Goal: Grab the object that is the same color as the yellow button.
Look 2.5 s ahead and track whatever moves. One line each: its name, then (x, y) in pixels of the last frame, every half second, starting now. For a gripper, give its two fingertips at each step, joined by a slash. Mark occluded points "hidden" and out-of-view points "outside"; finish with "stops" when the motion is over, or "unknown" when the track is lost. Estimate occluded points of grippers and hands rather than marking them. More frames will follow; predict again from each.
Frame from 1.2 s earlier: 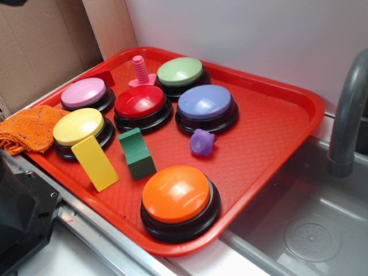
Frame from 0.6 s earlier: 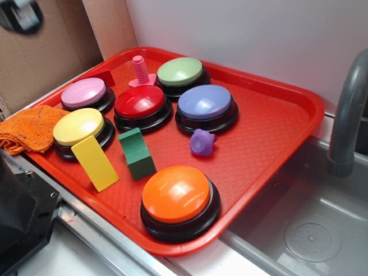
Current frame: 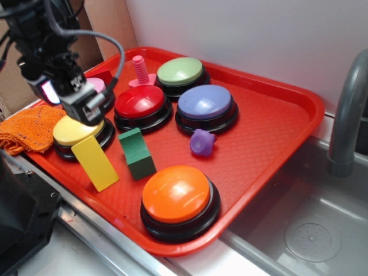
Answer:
yellow wooden block: (95, 163) (95, 163) (95, 163) (97, 165) (91, 150) (91, 99)
robot's right gripper: (66, 103)/(95, 117) (79, 132)/(104, 149) (89, 145)/(113, 163) (99, 154)/(112, 166) (92, 152)/(102, 159) (91, 95)/(104, 97)

